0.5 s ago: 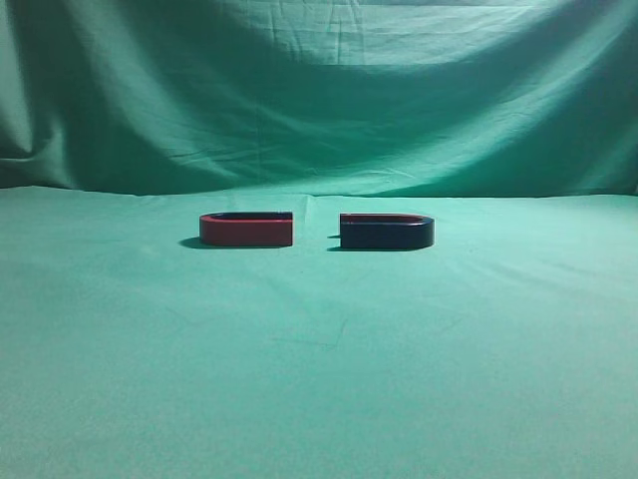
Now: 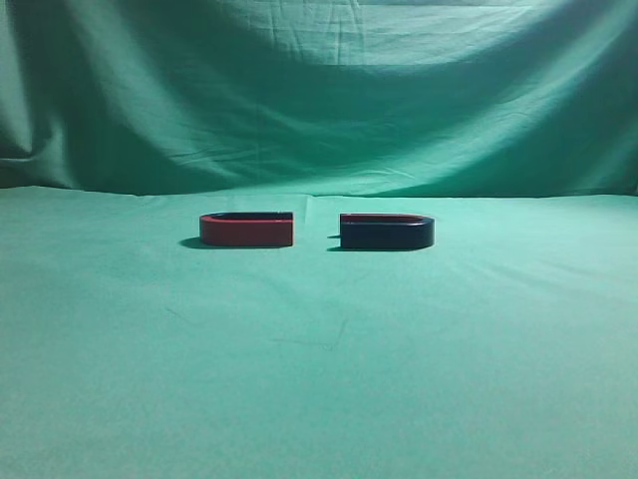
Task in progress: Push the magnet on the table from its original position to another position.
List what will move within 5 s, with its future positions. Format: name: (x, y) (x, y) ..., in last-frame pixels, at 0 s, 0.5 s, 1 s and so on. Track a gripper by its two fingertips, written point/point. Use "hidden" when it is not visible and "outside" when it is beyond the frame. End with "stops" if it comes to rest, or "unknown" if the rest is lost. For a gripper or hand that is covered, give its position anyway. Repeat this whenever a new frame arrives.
red and blue horseshoe magnet: (387, 231) (387, 231) (387, 231) (387, 231) (387, 231) (387, 231) (379, 230) (360, 230) (340, 230) (328, 230) (328, 230)
robot's right gripper: outside outside outside outside (620, 78)/(620, 78) (464, 173)/(464, 173) (452, 230)/(452, 230) (436, 240)/(436, 240) (387, 237)/(387, 237) (424, 158)/(424, 158) outside

